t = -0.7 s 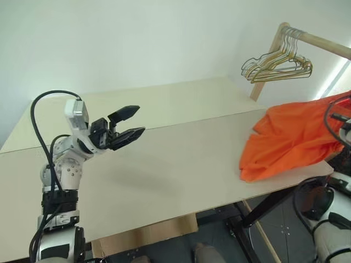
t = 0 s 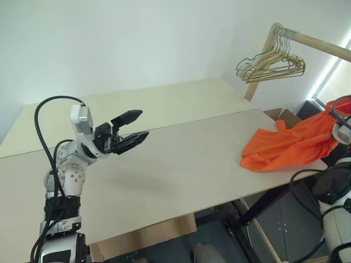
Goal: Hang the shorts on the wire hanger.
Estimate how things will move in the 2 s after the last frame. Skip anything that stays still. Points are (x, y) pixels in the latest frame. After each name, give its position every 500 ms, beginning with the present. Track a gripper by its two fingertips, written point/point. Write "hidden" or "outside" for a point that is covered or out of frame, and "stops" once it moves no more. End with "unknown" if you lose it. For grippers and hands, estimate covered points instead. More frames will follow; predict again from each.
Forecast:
orange shorts: (298, 142) (299, 143) (300, 141) (304, 143) (311, 148)
left gripper: (143, 111)/(149, 132) (143, 109)/(150, 130) (144, 105)/(150, 126) (126, 114)/(136, 133) (102, 130)/(118, 144)

